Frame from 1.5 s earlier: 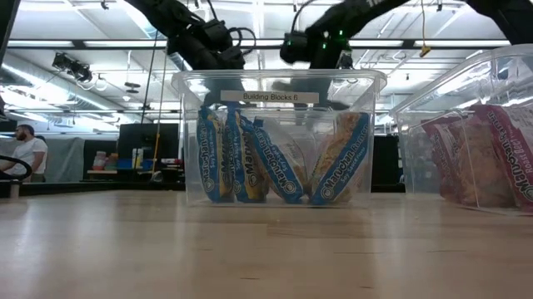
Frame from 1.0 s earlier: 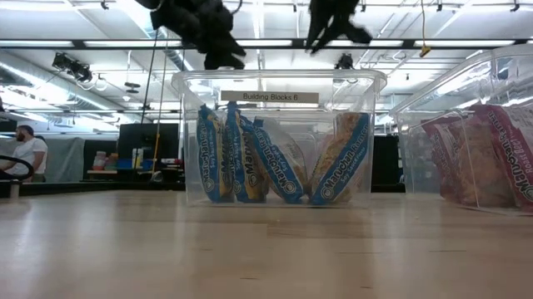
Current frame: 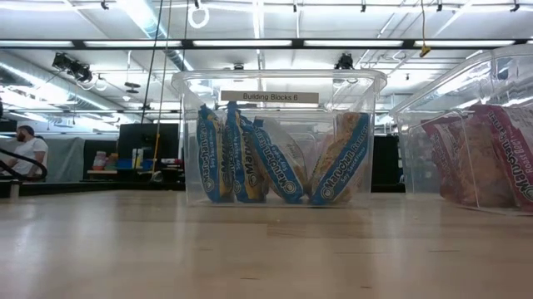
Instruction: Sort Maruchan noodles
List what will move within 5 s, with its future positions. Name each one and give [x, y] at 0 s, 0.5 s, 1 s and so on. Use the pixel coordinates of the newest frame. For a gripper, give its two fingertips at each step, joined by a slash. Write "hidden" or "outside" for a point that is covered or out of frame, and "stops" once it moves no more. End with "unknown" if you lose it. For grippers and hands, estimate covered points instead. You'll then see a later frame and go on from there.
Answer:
red and yellow Maruchan noodle packet: hidden hidden hidden hidden hidden hidden [454, 0] [430, 0] [402, 0] [375, 0] [303, 24]

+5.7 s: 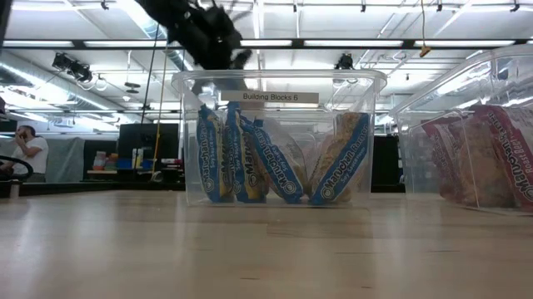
robot's left gripper: [250, 94]/[249, 94] [265, 126]/[265, 127] [263, 135]/[261, 136] [260, 139]/[259, 140] [255, 140]/[254, 140] [261, 137]/[257, 140] [256, 133]/[255, 134] [252, 114]/[251, 114] [260, 31]/[260, 30] outside outside

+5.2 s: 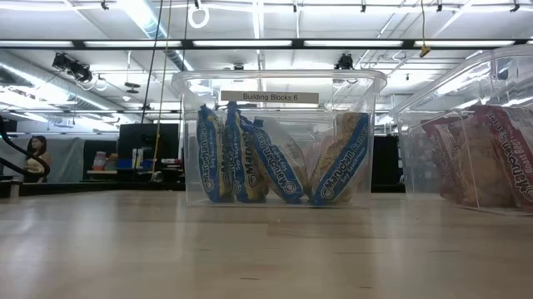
robot's left gripper: outside outside outside outside outside outside [167, 2]/[167, 2] [175, 2]/[175, 2] outside outside [200, 2]/[200, 1]
robot's right gripper: outside outside outside outside outside [270, 31]/[271, 31] [270, 92]/[270, 93] [268, 117]/[269, 117] [264, 136]/[273, 139] [270, 67]/[276, 73] outside

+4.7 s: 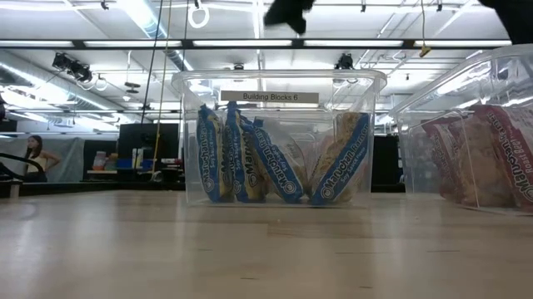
robot's left gripper: outside [196, 31]/[196, 30] [213, 34]/[213, 33] [159, 12]/[159, 12] [163, 3]/[163, 3] [142, 17]/[142, 17] [141, 55]/[141, 55] [139, 56]/[138, 55] [135, 78]/[135, 77] stops
robot's right gripper: [265, 22]/[265, 27] outside outside outside [363, 26]/[362, 28] [414, 22]/[413, 23] outside [446, 3]/[444, 4] [433, 46]/[432, 48] [423, 72]/[421, 73] [423, 72]/[422, 72]

